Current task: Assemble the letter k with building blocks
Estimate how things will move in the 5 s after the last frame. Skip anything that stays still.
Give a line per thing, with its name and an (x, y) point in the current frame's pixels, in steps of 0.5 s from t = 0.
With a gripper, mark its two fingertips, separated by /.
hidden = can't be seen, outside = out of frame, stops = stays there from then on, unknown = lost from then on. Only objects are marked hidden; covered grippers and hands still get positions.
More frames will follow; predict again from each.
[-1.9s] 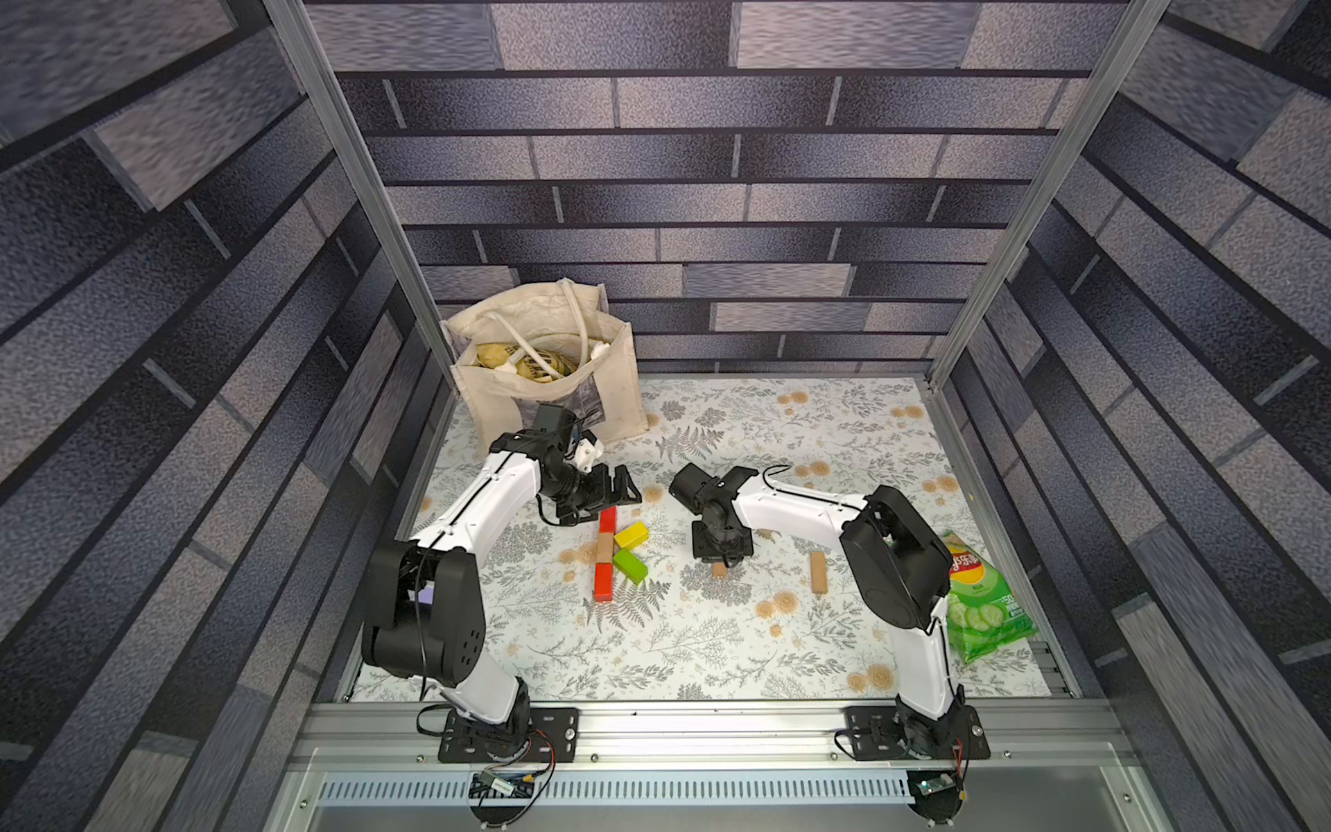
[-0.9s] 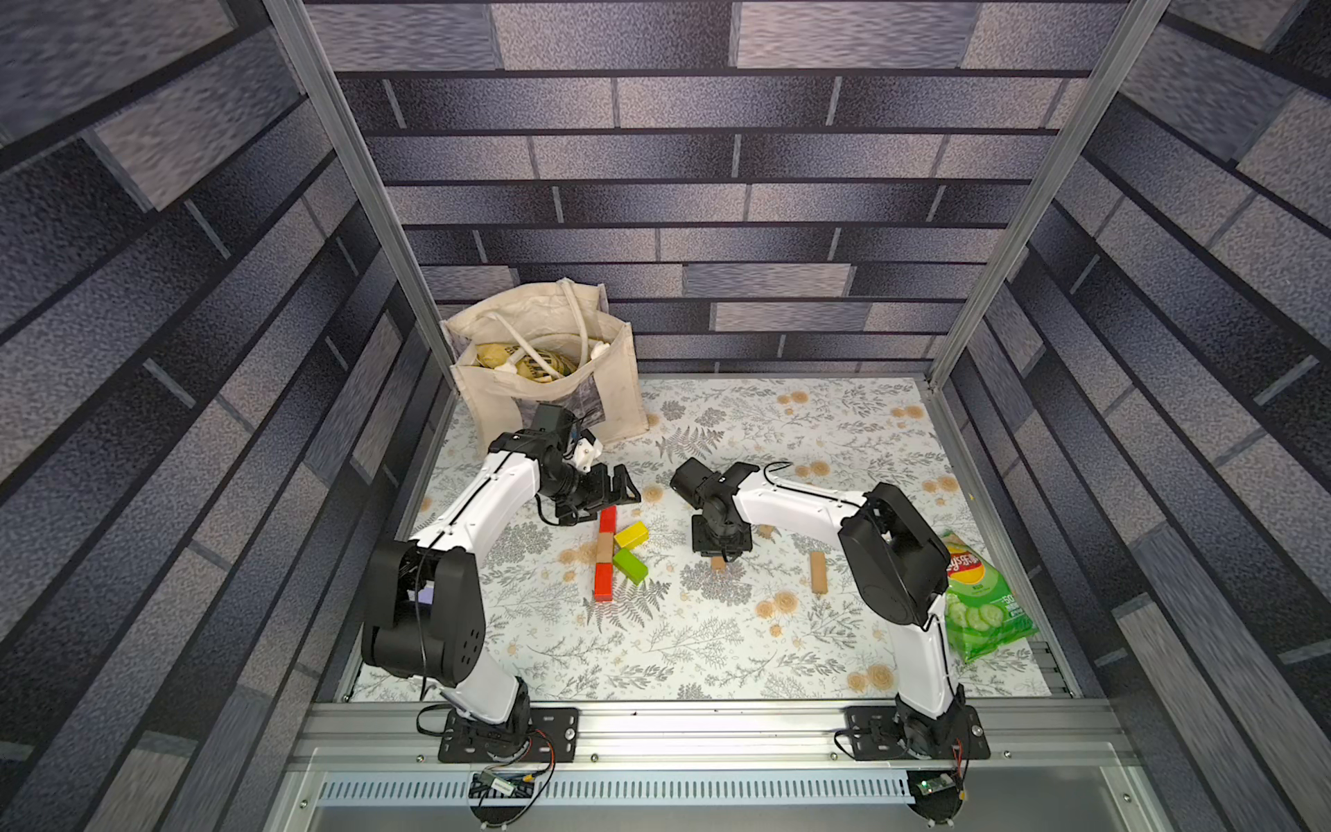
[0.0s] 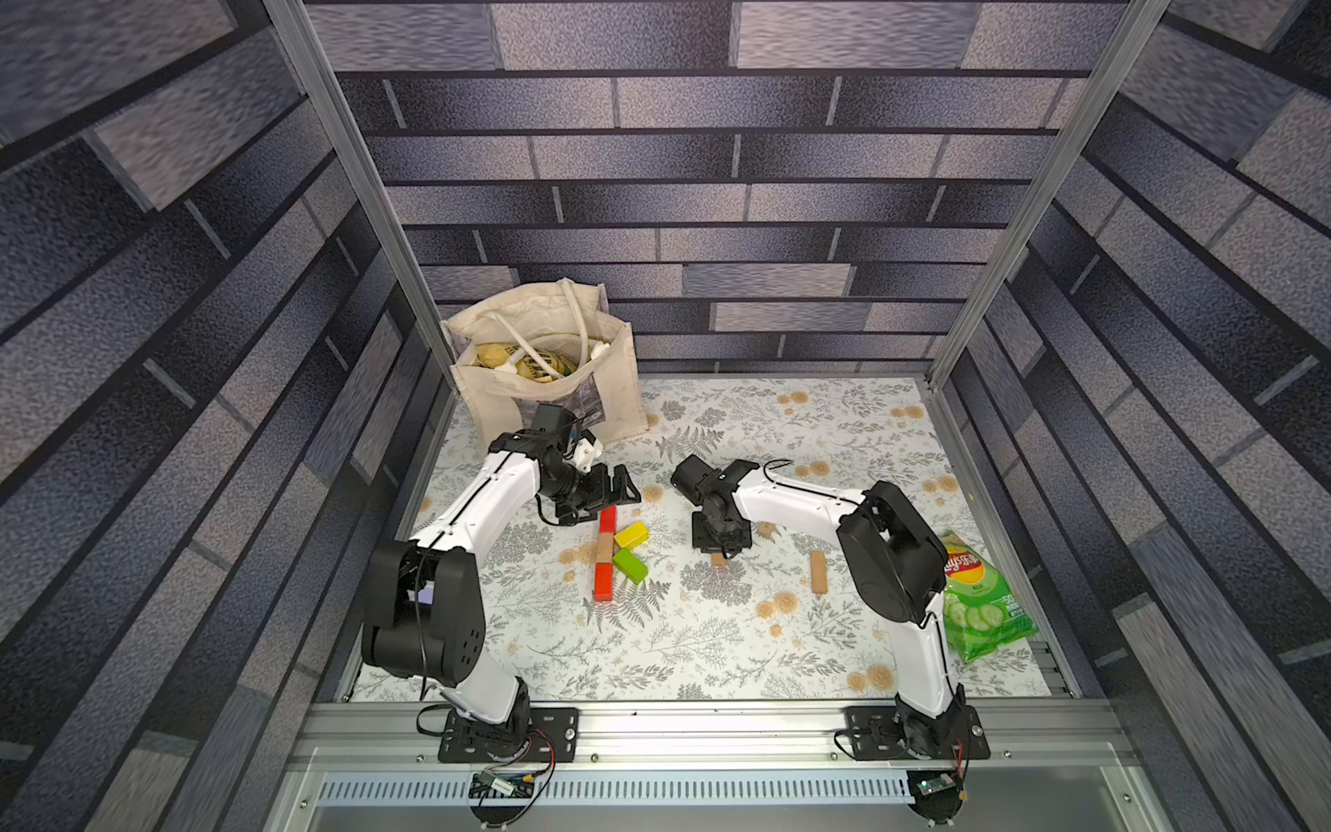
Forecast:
robot's right gripper: (712, 546)/(725, 546) (713, 545)/(726, 545) (713, 544)/(727, 545) (711, 543)/(732, 543) (701, 536)/(730, 536) (722, 506)/(758, 510) (752, 518)/(781, 527) (760, 518)/(783, 526) (762, 519)/(782, 527) (764, 519)/(776, 524) (744, 522)/(757, 524)

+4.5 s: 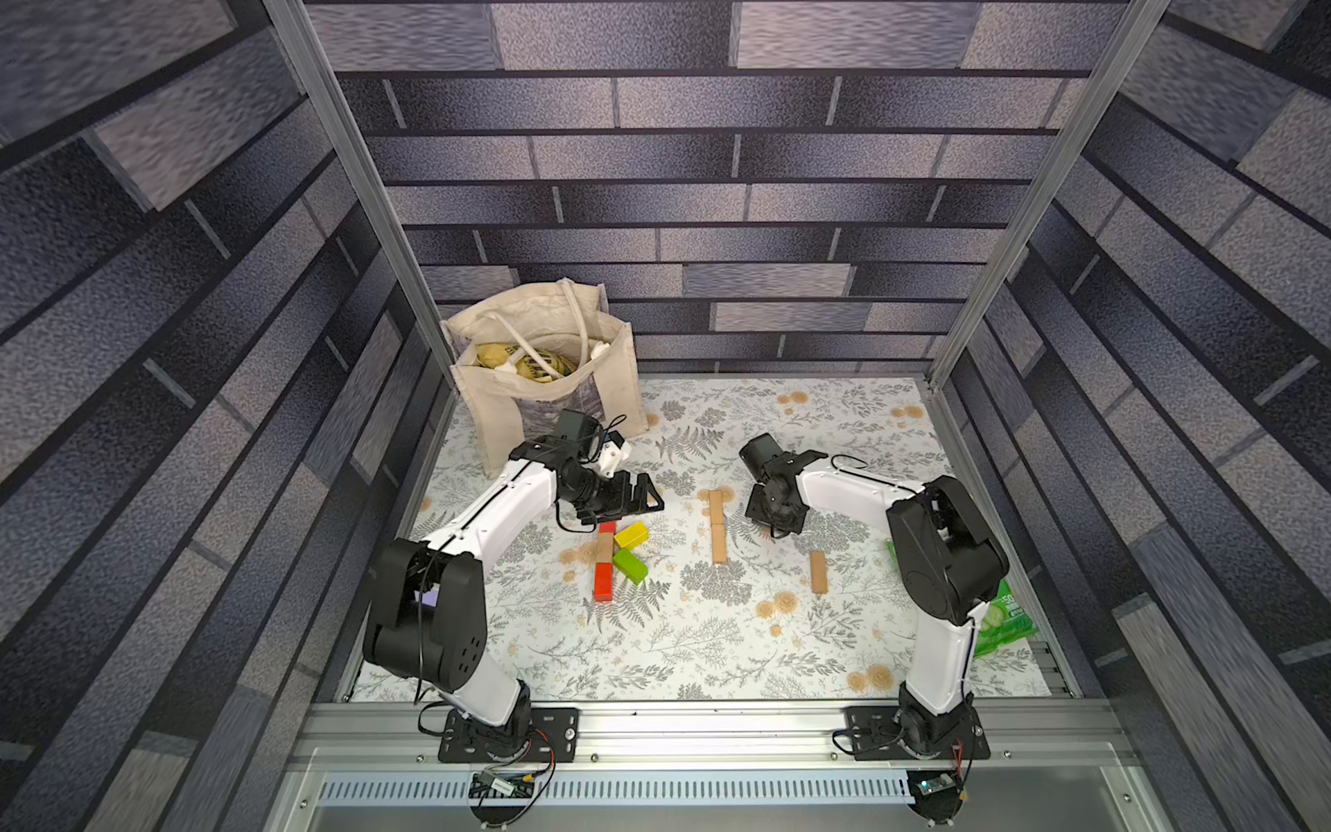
plain wooden block: (772, 528) hidden hidden hidden (724, 587) stops
robot's left gripper: (622, 516)/(662, 507) (620, 519)/(661, 510) (622, 554)/(660, 541) (607, 542)/(644, 526) stops
robot's right gripper: (764, 519)/(776, 524) (744, 522)/(757, 523) (736, 566)/(749, 568) (725, 588)/(739, 589) (715, 592)/(729, 593) stops

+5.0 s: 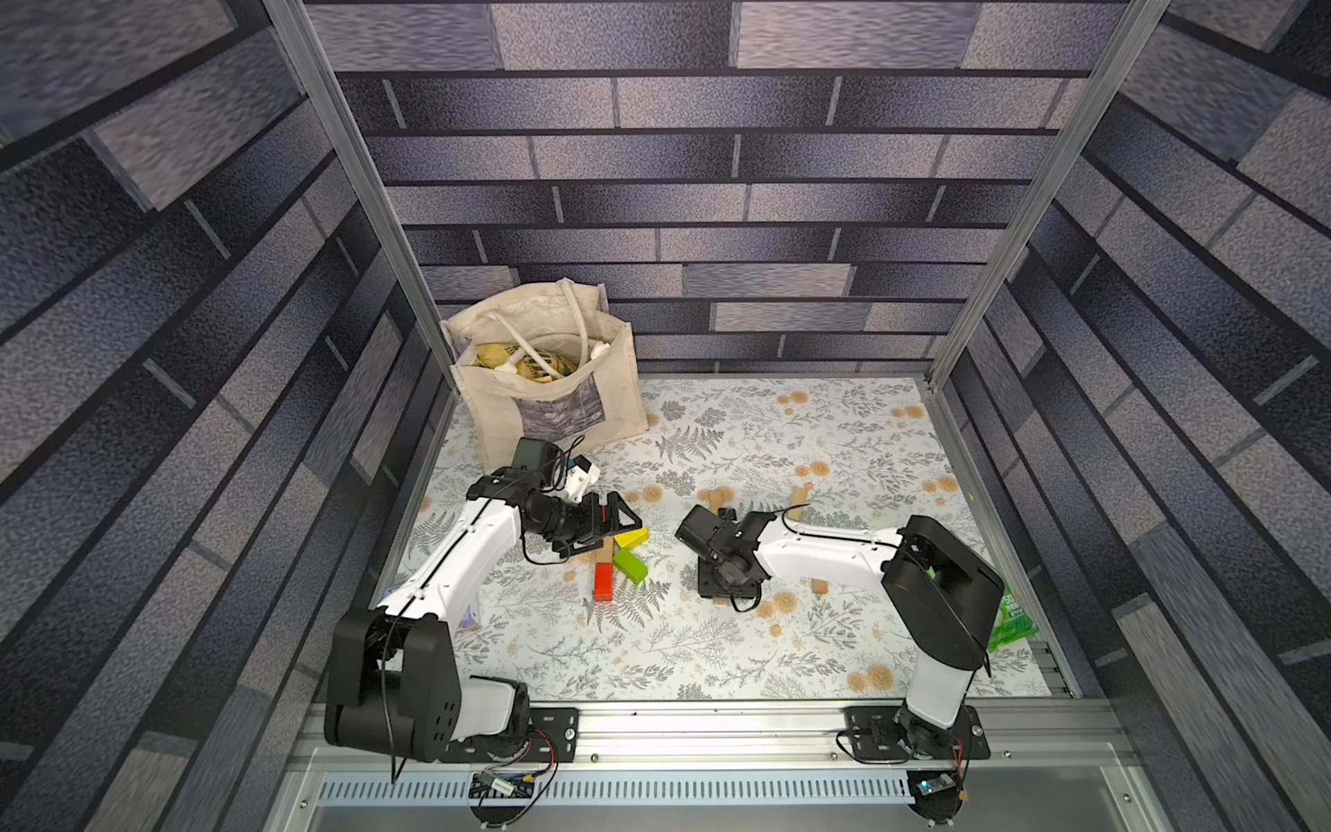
robot's left gripper: (603, 543)/(640, 525) (603, 543)/(640, 525) (601, 544)/(639, 526) (658, 507)/(703, 518) (753, 478)/(796, 495) (768, 486)/(803, 500) (785, 500)/(819, 515) (784, 496)/(816, 509) (784, 496)/(805, 506) (778, 505)/(790, 512) (768, 513)/(778, 523)
robot's right gripper: (708, 588)/(731, 589) (707, 587)/(733, 588) (702, 577)/(751, 577) (742, 537)/(795, 541) (822, 546)/(871, 570) (841, 553)/(886, 581) (835, 550)/(878, 578) (831, 549)/(873, 577) stops

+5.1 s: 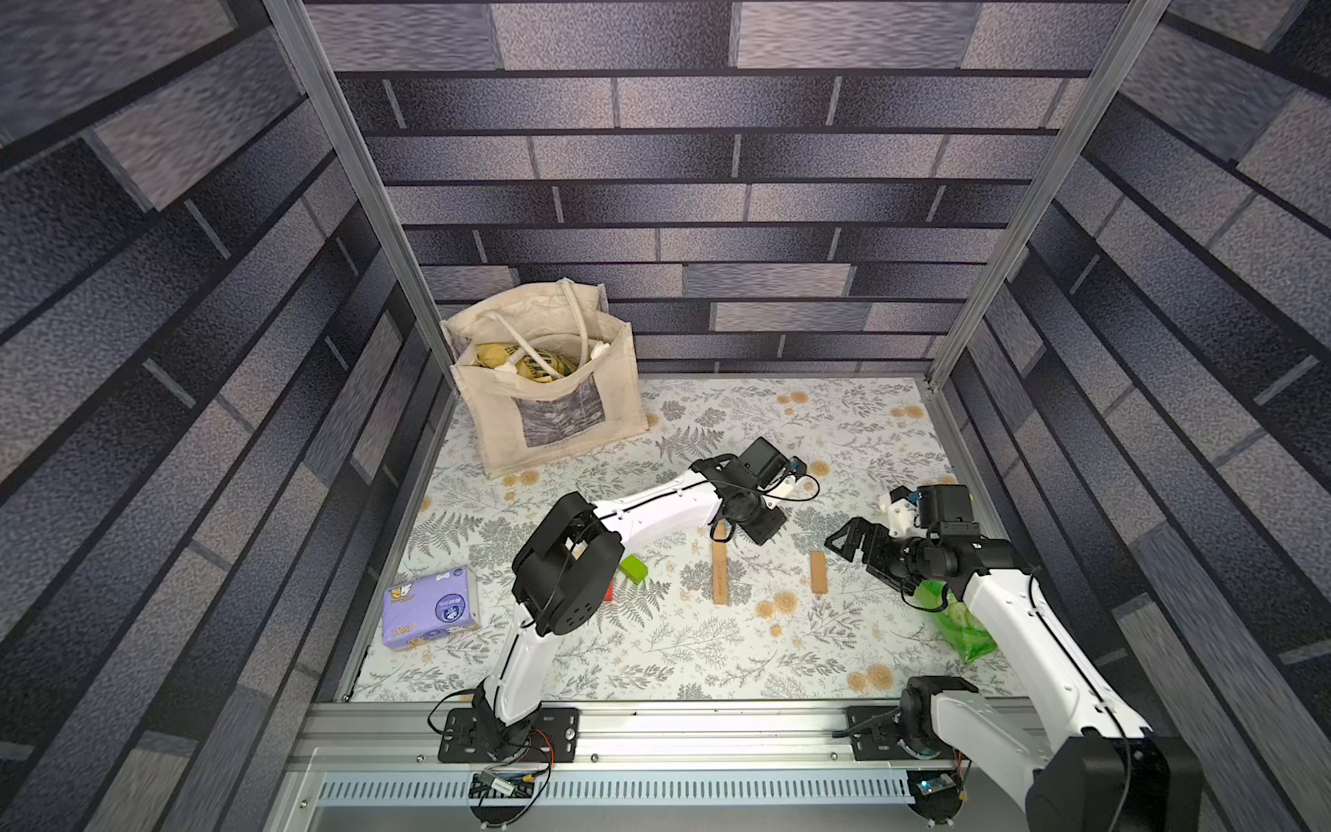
robot's right gripper: (827, 543)/(867, 567) (818, 544)/(856, 567) (797, 551)/(833, 574) (774, 556)/(812, 577) (763, 555)/(801, 574) stops

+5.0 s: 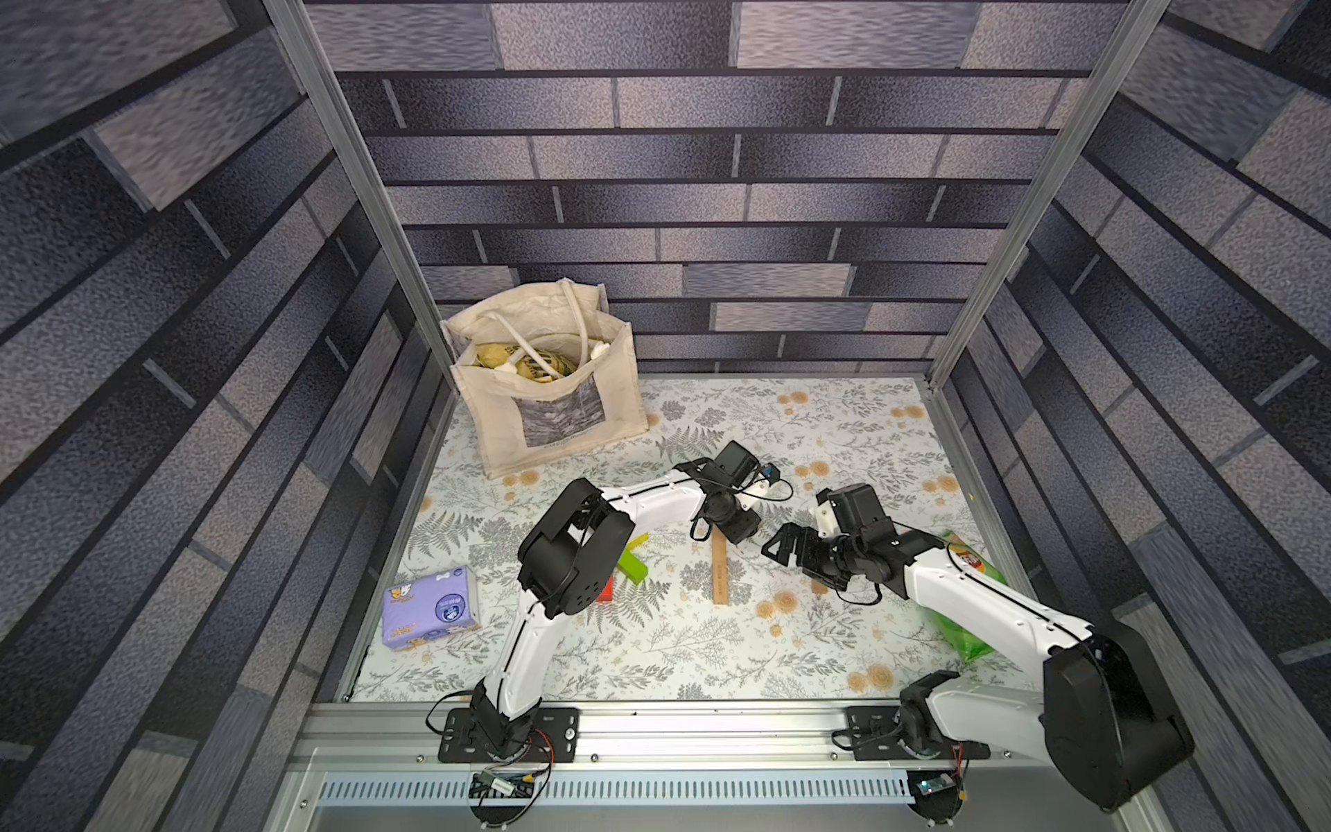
robot's left gripper: (741, 517)/(754, 532) (741, 515)/(755, 532) (739, 512)/(762, 538) (687, 459)/(726, 480) (639, 504)/(678, 505) (645, 520)/(682, 516) (644, 526)/(682, 520) stops
robot's right gripper: (762, 551)/(801, 570) (761, 551)/(801, 570) (762, 548)/(802, 565) (777, 547)/(825, 559) (803, 566)/(837, 573) (805, 571)/(829, 575) (810, 572)/(825, 574) (812, 571)/(821, 572) (799, 566)/(809, 565) (805, 569)/(827, 570) (805, 577)/(820, 578)

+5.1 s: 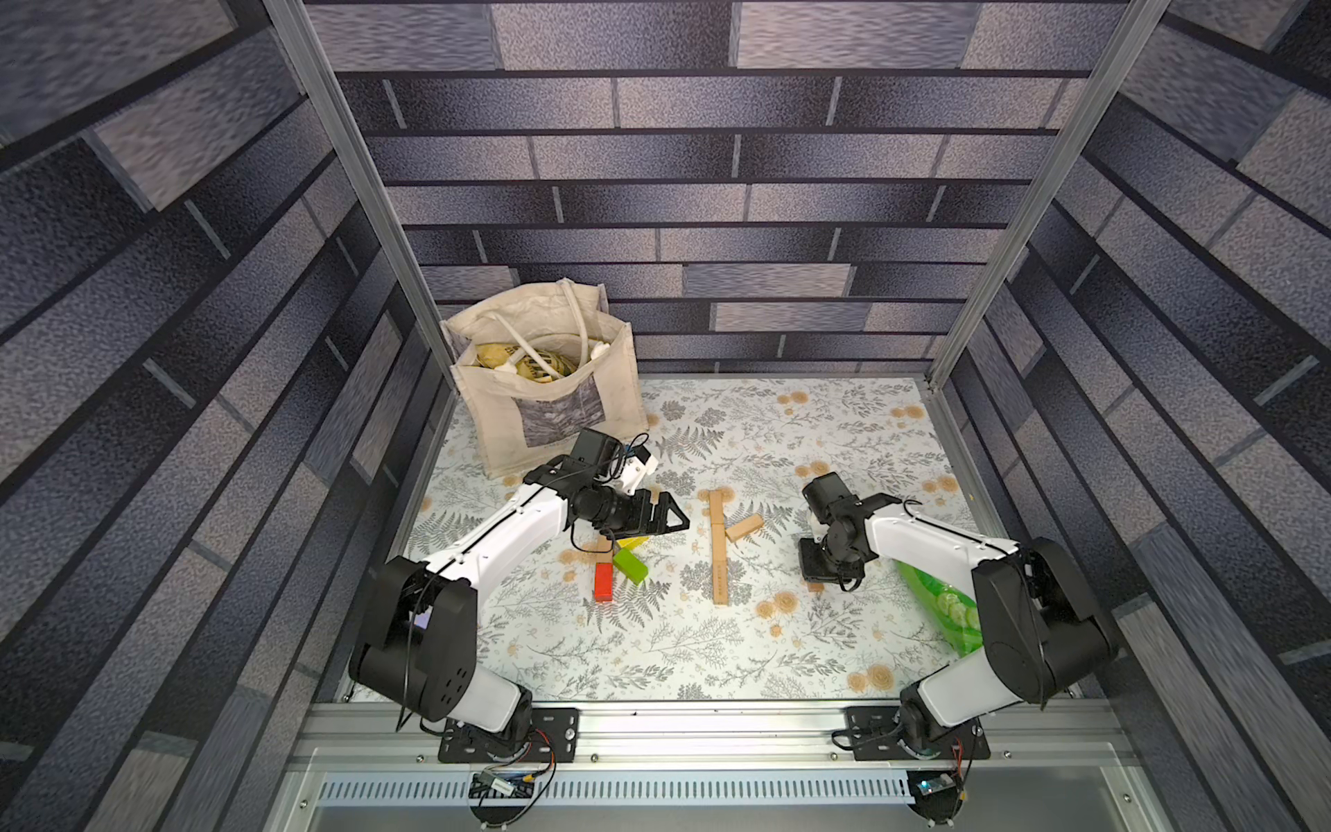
plain wooden block: (815, 572) (802, 565) (788, 562) hidden (754, 557) stops
robot's right gripper: (806, 577)/(819, 578) (789, 572)/(801, 570) (767, 568)/(778, 563) (754, 564)/(764, 558) (749, 575)/(759, 568) (749, 576)/(762, 567) (754, 581)/(771, 570) (762, 587)/(779, 576) (765, 585)/(781, 574) (762, 579)/(779, 570) (781, 581)/(786, 580)

